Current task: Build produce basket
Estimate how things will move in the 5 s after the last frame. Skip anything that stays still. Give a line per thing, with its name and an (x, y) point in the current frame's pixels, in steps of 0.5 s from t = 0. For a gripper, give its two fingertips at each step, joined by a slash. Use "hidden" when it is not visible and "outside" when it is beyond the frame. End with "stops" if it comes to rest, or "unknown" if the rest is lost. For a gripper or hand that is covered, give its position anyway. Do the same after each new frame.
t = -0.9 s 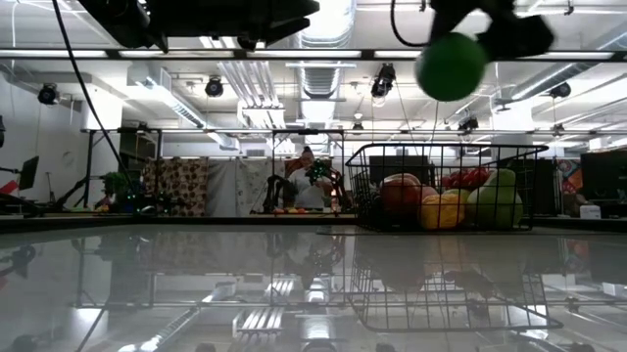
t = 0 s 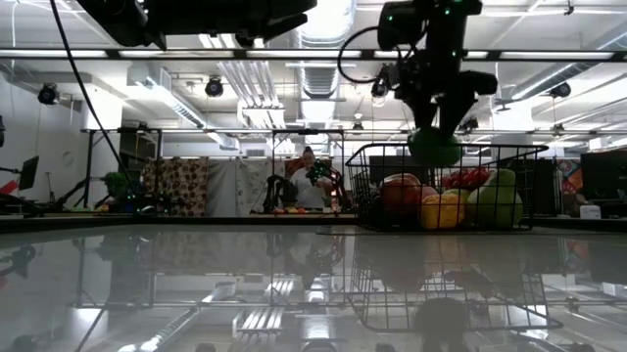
green lime: (434, 148) (435, 174) (437, 182) stops
robot's left gripper: (306, 17)/(315, 4) (306, 19)/(315, 6) (306, 20)/(315, 8) (306, 20)/(315, 8) (302, 22)/(309, 10) (216, 22)/(185, 5) (164, 19)/(149, 11) (142, 37)/(140, 36) (146, 76)/(146, 76) (149, 92)/(149, 92) (150, 106)/(150, 106)
robot's right gripper: (441, 143)/(424, 141) (444, 171)/(423, 168) (444, 182)/(422, 179) (444, 172)/(418, 166) (434, 134)/(415, 130) (406, 47)/(387, 53) (410, 56)/(409, 56) (457, 63)/(457, 63) (498, 20)/(498, 20) (493, 17)/(493, 17) (490, 23)/(489, 23)

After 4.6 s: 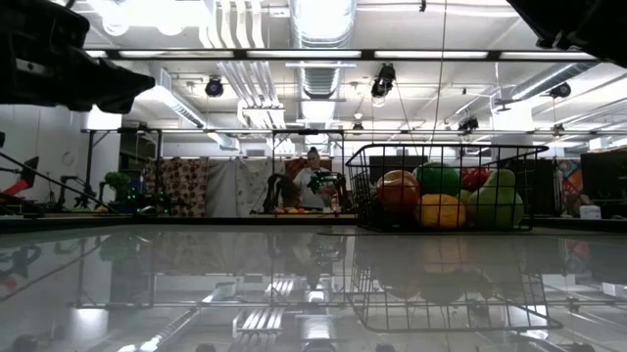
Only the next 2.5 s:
robot's left gripper: (149, 96)/(149, 96) (150, 108)/(150, 108) (150, 115)/(150, 115) stops

